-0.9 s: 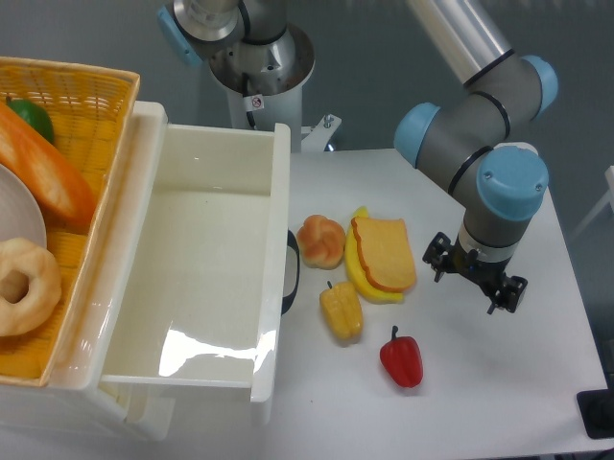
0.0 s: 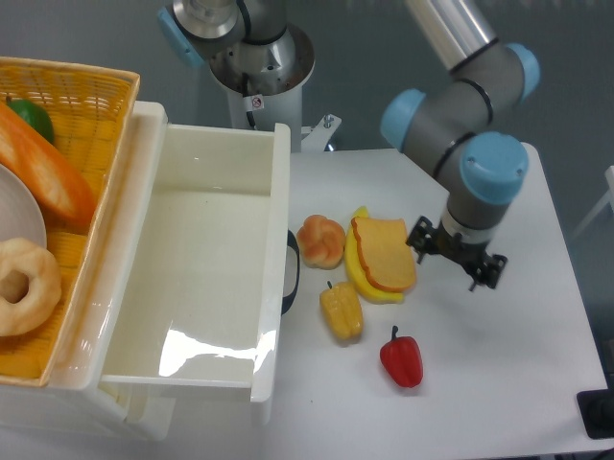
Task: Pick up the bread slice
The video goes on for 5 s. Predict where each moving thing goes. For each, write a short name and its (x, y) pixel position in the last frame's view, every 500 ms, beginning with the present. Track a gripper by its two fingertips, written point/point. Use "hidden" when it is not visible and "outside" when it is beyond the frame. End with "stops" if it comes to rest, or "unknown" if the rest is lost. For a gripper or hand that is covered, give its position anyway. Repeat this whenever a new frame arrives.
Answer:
bread slice: (385, 253) (385, 253) (385, 253) (385, 253) (385, 253) (385, 253) (388, 256) (391, 264) (413, 277) (472, 303) (519, 297)
gripper: (477, 287)/(429, 262) (432, 252)/(385, 231) (397, 255)/(349, 238) (392, 249)/(346, 232) (388, 248)/(343, 232) (387, 249)/(349, 235) (383, 247)/(358, 238) (373, 243)/(370, 242) (396, 248)/(394, 247) (458, 277)/(454, 275) (538, 280)/(534, 279)

